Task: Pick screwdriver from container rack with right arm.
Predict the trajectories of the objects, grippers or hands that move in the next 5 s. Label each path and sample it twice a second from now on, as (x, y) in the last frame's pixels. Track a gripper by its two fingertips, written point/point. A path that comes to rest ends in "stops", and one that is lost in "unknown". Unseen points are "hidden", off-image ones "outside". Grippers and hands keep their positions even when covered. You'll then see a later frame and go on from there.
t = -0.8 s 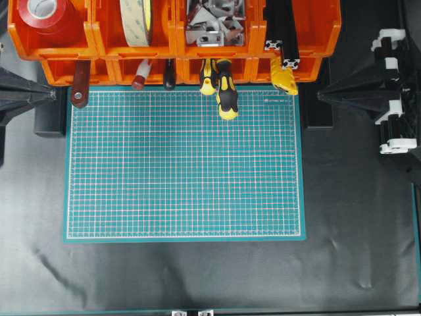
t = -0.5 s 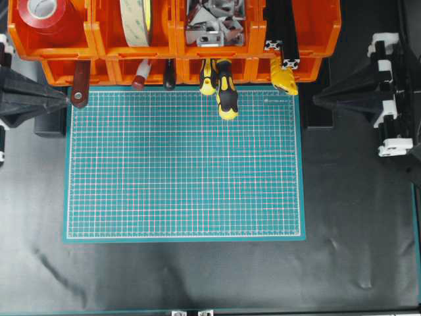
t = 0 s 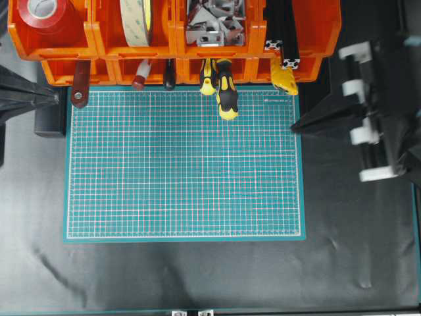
large yellow-black screwdriver: (224, 64) (224, 64) (224, 64) (224, 64) (224, 64) (224, 64) (225, 64) (231, 70) (242, 79) (252, 118) (261, 183)
robot's left gripper: (57, 95)/(56, 100) (53, 95)/(53, 100) (52, 97)/(52, 102) (53, 101)/(53, 106) (53, 102)/(53, 107) (53, 103)/(53, 108) (53, 103)/(53, 108) (53, 103)/(53, 108) (53, 103)/(53, 108) (53, 103)/(53, 108) (43, 100)/(42, 105)
robot's right gripper: (294, 135)/(293, 126) (264, 128)/(264, 120) (254, 148)/(254, 143) (246, 160)/(244, 127) (235, 133)/(232, 104) (228, 117)/(223, 85) (226, 110)/(225, 91) (228, 110)/(228, 91) (236, 118)/(238, 100) (257, 170)/(256, 156) (281, 246)/(279, 238)

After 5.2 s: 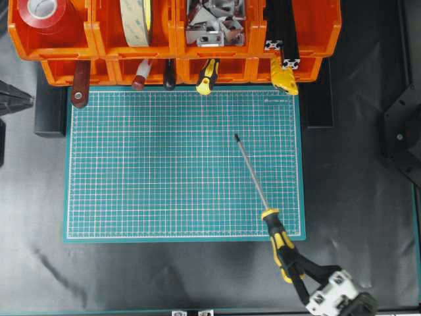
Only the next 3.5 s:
large yellow-black screwdriver: (263, 209) (226, 195) (194, 175) (179, 167) (177, 167) (180, 166) (187, 164) (197, 160)
robot's right gripper: (286, 259)/(281, 252) (257, 240)/(246, 233) (220, 203)/(207, 194) (210, 202)/(196, 192) (210, 199)/(197, 188) (212, 203)/(196, 190) (220, 208)/(196, 186) (217, 208)/(197, 182)

